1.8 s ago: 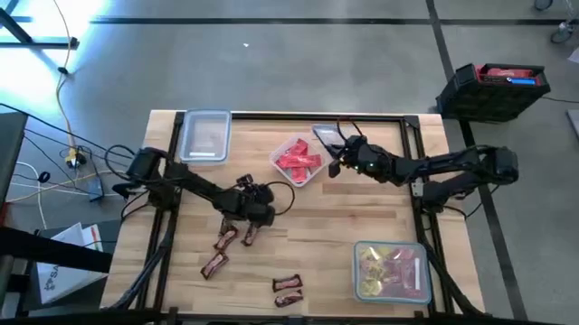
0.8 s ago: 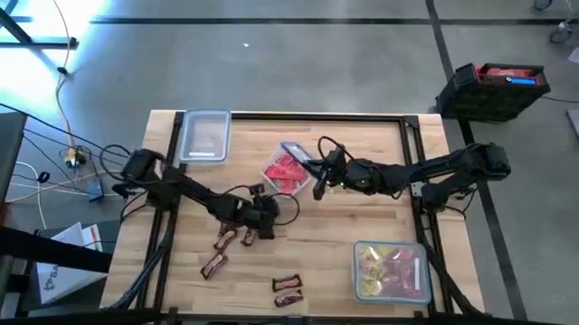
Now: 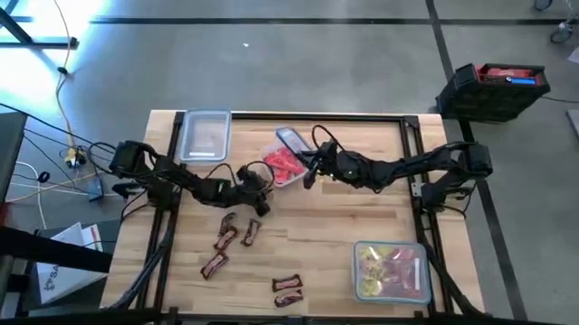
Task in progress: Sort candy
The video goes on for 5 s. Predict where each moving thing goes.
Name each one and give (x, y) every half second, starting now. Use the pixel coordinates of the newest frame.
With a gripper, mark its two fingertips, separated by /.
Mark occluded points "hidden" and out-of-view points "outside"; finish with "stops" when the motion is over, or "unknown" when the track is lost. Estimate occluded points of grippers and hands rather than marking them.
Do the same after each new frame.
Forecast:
small clear container of red candies: (287, 164) (285, 164) (287, 165) (296, 169) stops
small clear lid with blue rim: (296, 147) (295, 146) (296, 145) (299, 150) (295, 154) (292, 165) (294, 172) stops
left gripper: (266, 178)/(271, 185) (265, 176)/(270, 184) (268, 178)/(273, 185) (279, 190)/(282, 197) (271, 189)/(274, 196) (274, 186)/(277, 193) (273, 186)/(276, 194) (271, 187)/(274, 194) (268, 188)/(271, 195) (259, 184)/(264, 193) (247, 177)/(255, 188)
right gripper: (297, 152)/(295, 155) (297, 148)/(295, 151) (298, 145)/(297, 149) (300, 150)/(299, 153) (295, 156)/(293, 159) (284, 174)/(282, 178) (284, 190)/(282, 194) (288, 192)/(286, 197) (288, 188)/(286, 193) (286, 189)/(284, 196) (295, 185)/(291, 196)

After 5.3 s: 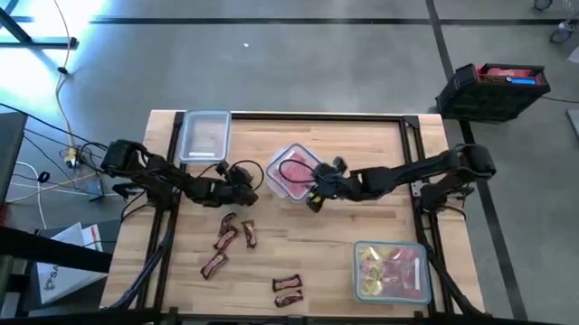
small clear container of red candies: (296, 173) (296, 174) (297, 180) (297, 181) (300, 183) (304, 184) (306, 182) (306, 179) stops
small clear lid with blue rim: (296, 172) (296, 172) (297, 178) (298, 180) (301, 181) (304, 182) (307, 180) (306, 178) stops
left gripper: (246, 175)/(253, 187) (257, 177)/(263, 187) (266, 183)/(270, 192) (263, 184)/(268, 192) (267, 189)/(271, 198) (273, 196)/(275, 206) (274, 190)/(277, 200) (274, 184)/(277, 194) (275, 180)/(278, 190) (276, 172)/(279, 182) (278, 167)/(280, 177)
right gripper: (310, 178)/(306, 190) (309, 160)/(305, 171) (307, 154)/(304, 165) (313, 160)/(310, 172) (319, 178)/(316, 192) (323, 192)/(319, 207) (324, 198)/(320, 211) (320, 201)/(316, 213) (321, 194)/(317, 207) (327, 186)/(323, 199) (331, 179)/(327, 192)

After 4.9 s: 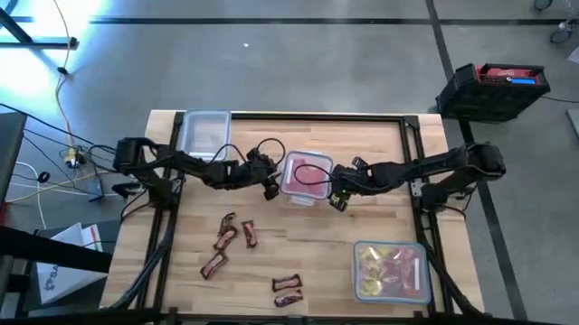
small clear container of red candies: (307, 176) (306, 181) (307, 190) (309, 194) (312, 198) (313, 200) (311, 202) (307, 205) stops
small clear lid with blue rim: (307, 174) (306, 179) (307, 190) (309, 193) (312, 197) (313, 200) (311, 201) (307, 204) stops
left gripper: (277, 166)/(280, 176) (279, 176)/(281, 186) (278, 181)/(280, 191) (275, 185)/(278, 196) (273, 188)/(275, 200) (275, 186)/(278, 197) (281, 192)/(283, 202) (278, 202)/(279, 213) (275, 190)/(277, 201) (277, 193)/(280, 203) (278, 200)/(280, 210)
right gripper: (331, 179)/(327, 192) (328, 182)/(326, 196) (328, 193)/(326, 207) (336, 191)/(333, 204) (344, 188)/(340, 202) (344, 198)/(340, 212) (335, 213)/(332, 225) (332, 207)/(329, 218) (330, 204)/(327, 216) (327, 205)/(324, 218) (326, 202)/(323, 215)

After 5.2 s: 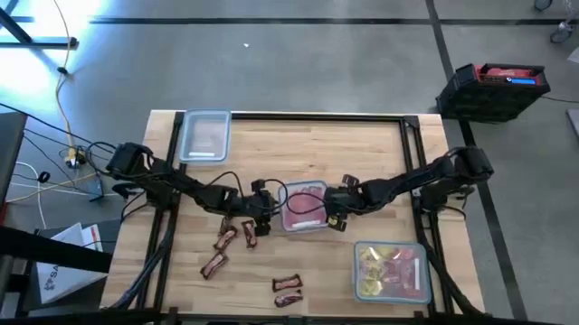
small clear container of red candies: (304, 207) (307, 206) (308, 206) (319, 198) (311, 198) (306, 200) (306, 200) (306, 199) (307, 192) (312, 164) (316, 147)
small clear lid with blue rim: (304, 206) (307, 205) (308, 205) (319, 197) (311, 197) (306, 199) (306, 199) (306, 198) (307, 191) (312, 163) (316, 146)
empty rectangular lidded container: (205, 136) (205, 136) (205, 136) (205, 136) (205, 136) (205, 136) (205, 136) (206, 138) (215, 148) (236, 178) (248, 196)
brown wrapped candy bar: (249, 234) (249, 234) (249, 234) (249, 234) (249, 234) (249, 234) (249, 234) (249, 234) (249, 235) (251, 241) (253, 246)
left gripper: (279, 203)/(280, 213) (271, 200)/(272, 210) (261, 205)/(262, 215) (253, 205)/(254, 215) (250, 196)/(253, 206) (240, 173)/(245, 182) (231, 143)/(235, 152) (224, 140)/(226, 147) (231, 154)/(233, 161) (239, 178)/(243, 188) (246, 192)/(250, 203)
right gripper: (325, 200)/(323, 212) (318, 193)/(315, 205) (307, 201)/(305, 211) (307, 197)/(304, 207) (299, 193)/(297, 203) (290, 198)/(287, 209) (280, 222)/(277, 235) (276, 246)/(274, 259) (281, 240)/(277, 251) (292, 215)/(288, 227) (298, 202)/(294, 214)

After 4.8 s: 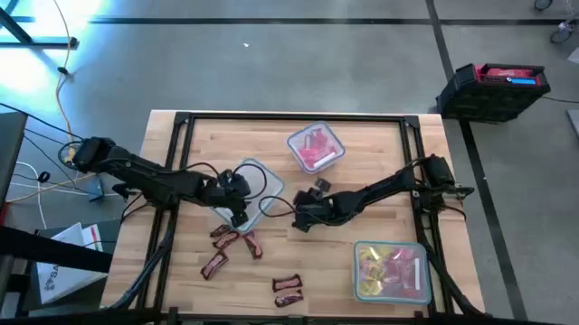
empty rectangular lidded container: (248, 195) (249, 197) (250, 199) (251, 204) (251, 210) (250, 209) (249, 205) (248, 203) (247, 203) (253, 203) (260, 203)
left gripper: (244, 193)/(249, 204) (248, 190)/(253, 201) (253, 187)/(256, 197) (257, 191)/(259, 201) (260, 198)/(261, 207) (260, 197)/(261, 205) (259, 195)/(261, 203) (259, 193)/(261, 202) (242, 201)/(243, 210) (225, 213)/(227, 222) (216, 222)/(218, 231)
right gripper: (299, 200)/(294, 212) (297, 204)/(294, 216) (296, 208)/(294, 219) (293, 211)/(291, 222) (288, 213)/(286, 223) (283, 213)/(281, 223) (278, 221)/(279, 231) (277, 226)/(279, 236) (263, 208)/(261, 218) stops

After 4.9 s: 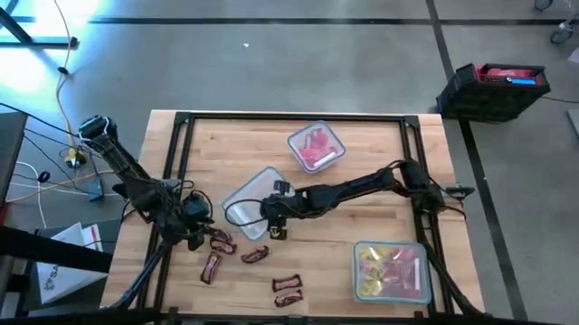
empty rectangular lidded container: (259, 203) (263, 202) (267, 202) (270, 201) (270, 201) (271, 202) (272, 204) (270, 199) (266, 190) stops
left gripper: (214, 222)/(216, 231) (224, 222)/(227, 231) (234, 223)/(238, 231) (241, 224)/(246, 231) (244, 228)/(249, 235) (245, 229)/(244, 238) (236, 212)/(238, 221) (238, 206)/(239, 215) (253, 220)/(255, 229) (242, 210)/(245, 219) (235, 203)/(238, 211)
right gripper: (263, 210)/(261, 220) (261, 207)/(259, 218) (259, 204)/(257, 215) (258, 202)/(255, 213) (257, 202)/(254, 213) (258, 205)/(256, 216) (269, 211)/(267, 222) (278, 204)/(276, 215) (271, 191)/(268, 201) (261, 189)/(259, 198) (256, 188)/(253, 197)

